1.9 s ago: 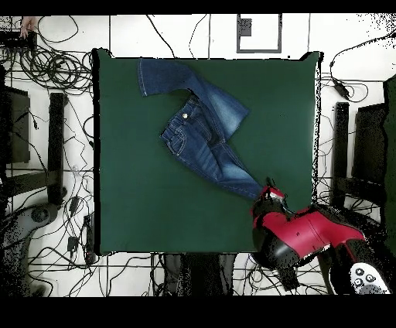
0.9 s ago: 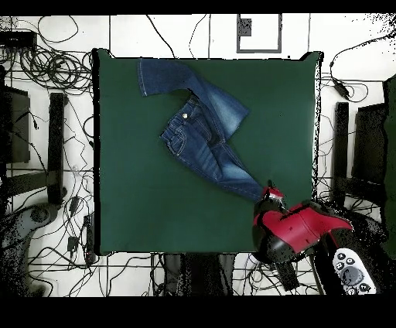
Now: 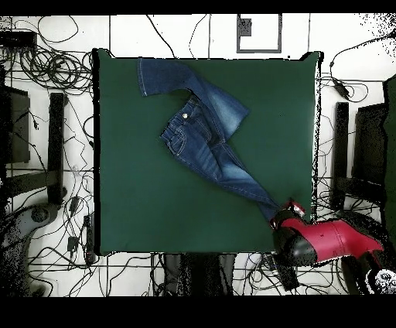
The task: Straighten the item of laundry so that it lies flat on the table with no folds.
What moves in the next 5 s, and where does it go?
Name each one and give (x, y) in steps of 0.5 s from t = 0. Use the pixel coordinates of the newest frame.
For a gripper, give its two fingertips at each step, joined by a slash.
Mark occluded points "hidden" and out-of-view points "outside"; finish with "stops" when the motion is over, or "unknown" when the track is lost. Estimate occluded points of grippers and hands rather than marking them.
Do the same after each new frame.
gripper: (279, 208)/(288, 200) (273, 209)/(283, 201) (267, 202)/(277, 195) (262, 202)/(271, 194) (263, 206)/(272, 199) (263, 208)/(272, 201) (259, 207)/(266, 199) (256, 207)/(264, 198) (256, 208)/(263, 200) (260, 210)/(267, 201) (261, 209)/(266, 202)

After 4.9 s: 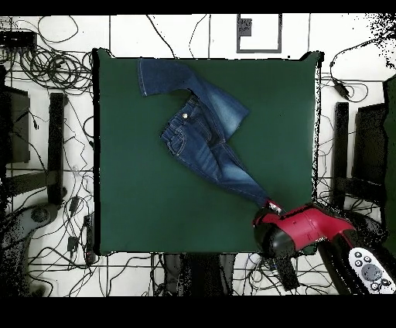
gripper: (260, 210)/(267, 201) (265, 205)/(265, 205) (266, 204)/(266, 204) (270, 207)/(270, 207) (265, 212)/(265, 212) (261, 217)/(262, 215) (259, 221)/(266, 211) (257, 222)/(264, 213) (256, 220)/(263, 211) (260, 218)/(268, 210) (262, 219)/(270, 211)

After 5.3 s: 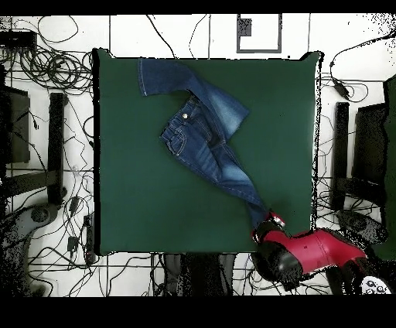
gripper: (259, 218)/(267, 210) (257, 214)/(265, 206) (260, 210)/(268, 202) (263, 209)/(271, 201) (259, 215)/(267, 207) (252, 218)/(260, 210) (253, 217)/(259, 211) (256, 215)/(256, 215) (253, 216)/(253, 216) (248, 219)/(248, 219) (251, 222)/(251, 222)

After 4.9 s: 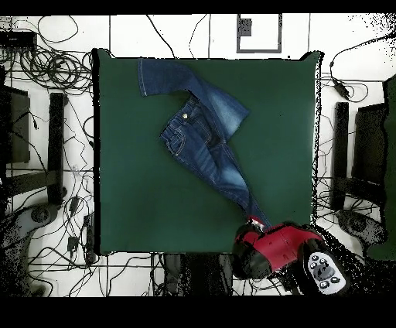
gripper: (249, 221)/(249, 221) (250, 225)/(250, 225) (239, 227)/(239, 227) (239, 227)/(239, 227) (249, 227)/(249, 227) (253, 228)/(255, 226) (255, 233)/(262, 224) (258, 236)/(266, 228) (261, 242)/(269, 235) (261, 244)/(269, 235) (258, 247)/(264, 238)

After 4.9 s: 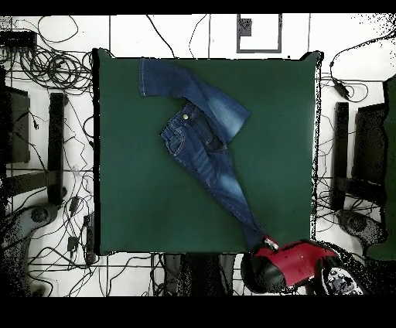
gripper: (259, 247)/(266, 238) (256, 247)/(262, 238) (259, 244)/(265, 235) (263, 240)/(269, 231) (263, 241)/(269, 231) (263, 241)/(269, 231) (263, 241)/(268, 231) (264, 241)/(268, 231) (265, 241)/(268, 231) (268, 242)/(271, 232) (272, 242)/(276, 233)

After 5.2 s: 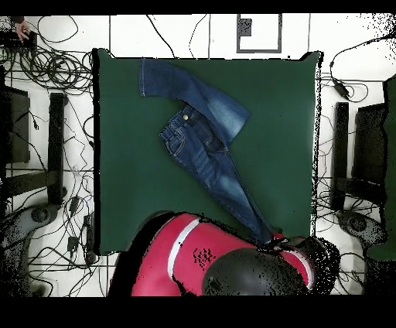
gripper: (278, 242)/(282, 232) (289, 239)/(293, 229) (292, 237)/(296, 228) (297, 235)/(302, 226) (306, 233)/(311, 223) (304, 244)/(313, 237) (287, 242)/(297, 237) (273, 222)/(283, 216) (276, 221)/(286, 215) (286, 223)/(297, 217) (295, 221)/(307, 215)

